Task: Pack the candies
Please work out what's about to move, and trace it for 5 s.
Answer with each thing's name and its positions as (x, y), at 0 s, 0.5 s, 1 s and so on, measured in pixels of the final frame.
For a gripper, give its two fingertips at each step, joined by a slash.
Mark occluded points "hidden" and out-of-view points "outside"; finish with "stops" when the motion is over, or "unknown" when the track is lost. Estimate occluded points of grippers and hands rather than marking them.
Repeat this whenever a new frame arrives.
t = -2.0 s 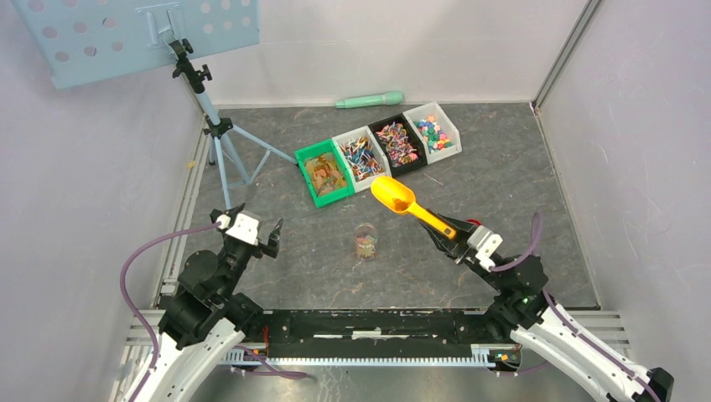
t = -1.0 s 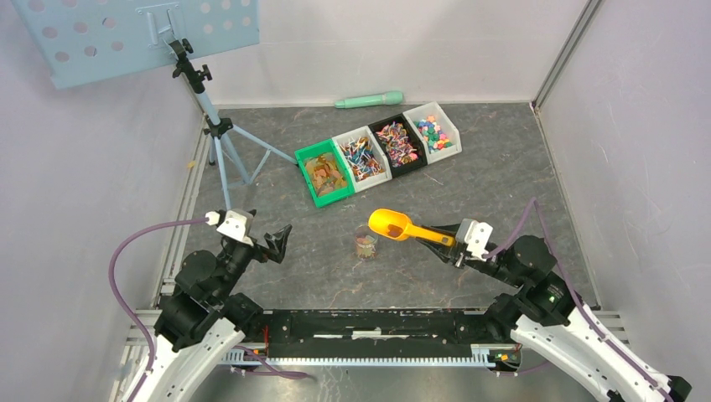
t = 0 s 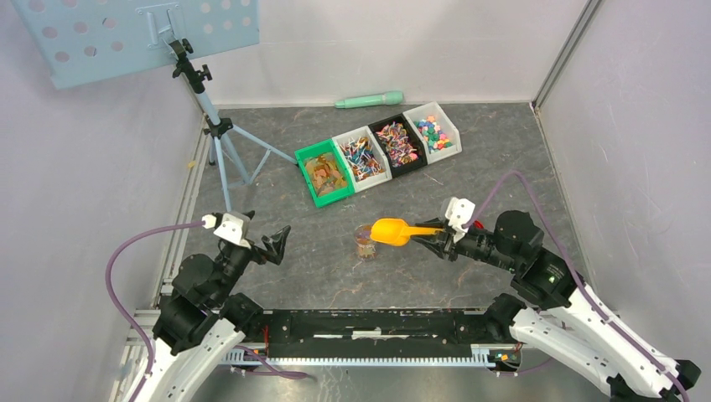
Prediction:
orange plastic scoop: (401, 232) (399, 233) (398, 228) (396, 232) (393, 228) (365, 197) (349, 193) hidden hidden (334, 184) (338, 181)
robot's right gripper: (411, 234)/(414, 226) (408, 233)/(411, 226) (407, 225)/(410, 218) (401, 225)/(405, 219) (398, 219)/(402, 213) (372, 184)/(378, 179) (341, 182)/(346, 178) (334, 177)/(339, 173) (331, 179)/(337, 175) (335, 183)/(340, 179) (340, 179)/(346, 175)

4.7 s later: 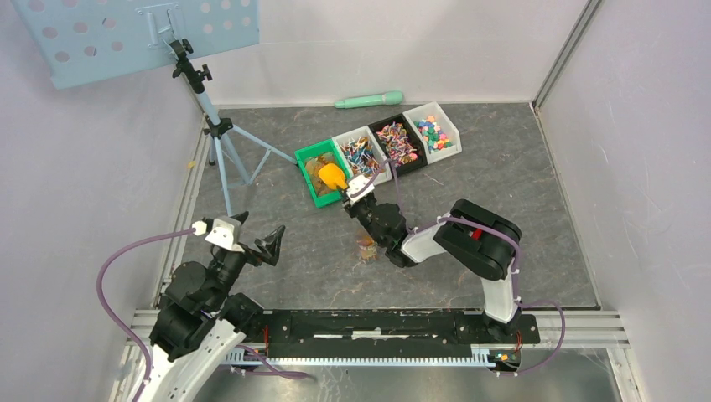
orange plastic scoop: (338, 182) (339, 179) (340, 177) (336, 179) (330, 175) (335, 181) (339, 181) (350, 187) (368, 202) (366, 216) (361, 214)
robot's left gripper: (249, 211)/(282, 224) (250, 211)/(284, 224) (250, 211)/(284, 223) (250, 211)/(284, 223) (251, 211)/(284, 224) (252, 211)/(285, 224) (253, 211)/(287, 224) (261, 210)/(293, 218) (296, 195)/(318, 201) (320, 194)/(334, 196) (306, 200)/(327, 201)
robot's right gripper: (339, 184)/(344, 180) (339, 181)/(344, 177) (342, 175)/(347, 170) (331, 179)/(336, 175) (332, 179)/(337, 174) (336, 182)/(341, 177) (346, 185)/(351, 180) (357, 193)/(362, 187) (388, 219)/(393, 212) (381, 229)/(384, 221) (381, 224)/(384, 216)

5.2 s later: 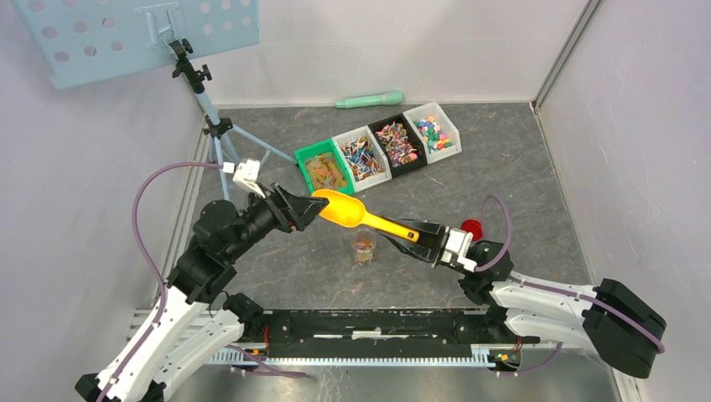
orange plastic scoop: (359, 213) (353, 215) (350, 216) (349, 199) (340, 168) (332, 169) (331, 184) (329, 183) (327, 181) (329, 183) (336, 180)
robot's left gripper: (311, 198)/(327, 199) (318, 196)/(318, 196) (315, 198)/(315, 198) (314, 199)/(317, 199) (269, 200)/(298, 201) (270, 200)/(301, 211) (256, 209)/(289, 219) (249, 212)/(283, 219) stops
robot's right gripper: (378, 227)/(381, 219) (376, 226)/(379, 218) (372, 229)/(375, 220) (374, 229)/(377, 222) (366, 180)/(372, 175) (347, 180)/(352, 176) (346, 197)/(350, 193) (339, 191)/(344, 188) (336, 189)/(341, 186) (342, 197)/(346, 194) (345, 196)/(350, 192)

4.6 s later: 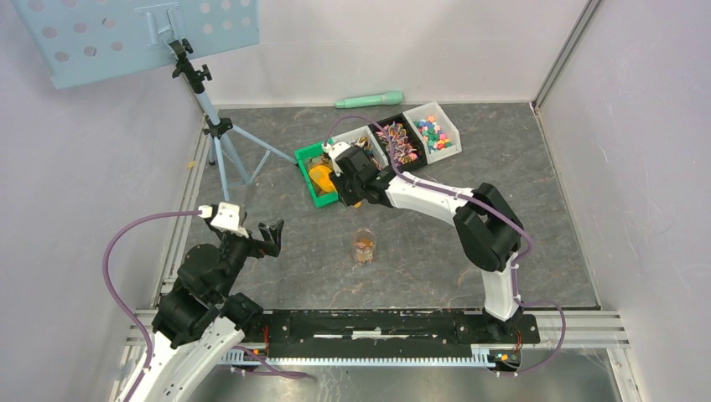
orange plastic scoop: (330, 183) (337, 179) (347, 180) (366, 203) (393, 229) (401, 230) (399, 231) (396, 236) (392, 237) (388, 238) (387, 242)
robot's right gripper: (343, 197)/(347, 194) (347, 195)/(351, 192) (368, 196)/(373, 192) (397, 218)/(399, 211) (425, 238)/(426, 231) (435, 239)/(436, 232) (433, 238)/(434, 231) (430, 243)/(431, 236) (426, 242)/(427, 234) stops

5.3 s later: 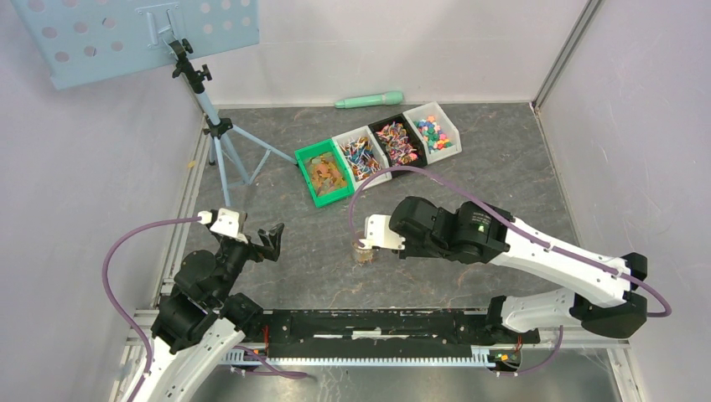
orange plastic scoop: hidden hidden (409, 215) (429, 190) (464, 169) (494, 164) (495, 177) (497, 185) (503, 191) (498, 187) (495, 184)
robot's right gripper: (422, 239)/(423, 232) (421, 237)/(421, 229) (437, 232)/(437, 224) (460, 207)/(464, 201) (488, 191)/(493, 187) (511, 186)/(517, 184) (505, 190)/(511, 189) (496, 198)/(511, 194) (486, 187)/(501, 185) (467, 230)/(481, 229) (465, 226)/(474, 226)

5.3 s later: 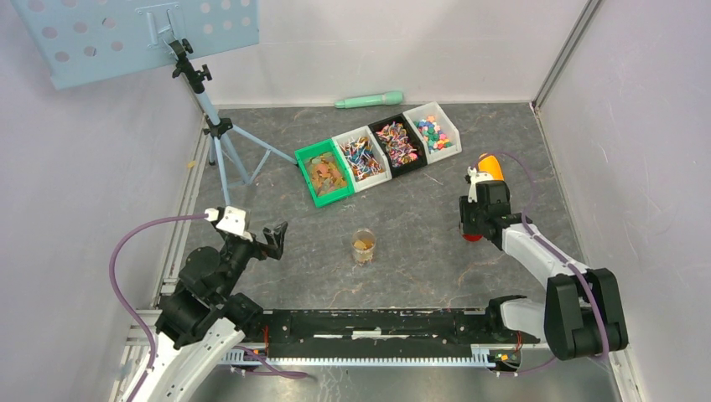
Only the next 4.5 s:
red jar lid: (472, 230) (472, 230) (463, 228) (432, 223) (400, 222) (367, 236) (350, 231) (346, 226) stops
robot's left gripper: (251, 211)/(285, 221) (257, 212)/(289, 224) (258, 212)/(291, 224) (268, 207)/(300, 221) (322, 206)/(338, 238) (340, 205)/(351, 242) stops
robot's right gripper: (462, 225)/(470, 225) (463, 229)/(466, 229) (456, 226)/(456, 226) (426, 223)/(426, 223) (400, 223)/(400, 223) (368, 239)/(368, 239) (351, 231)/(351, 231) (348, 227)/(348, 227) stops

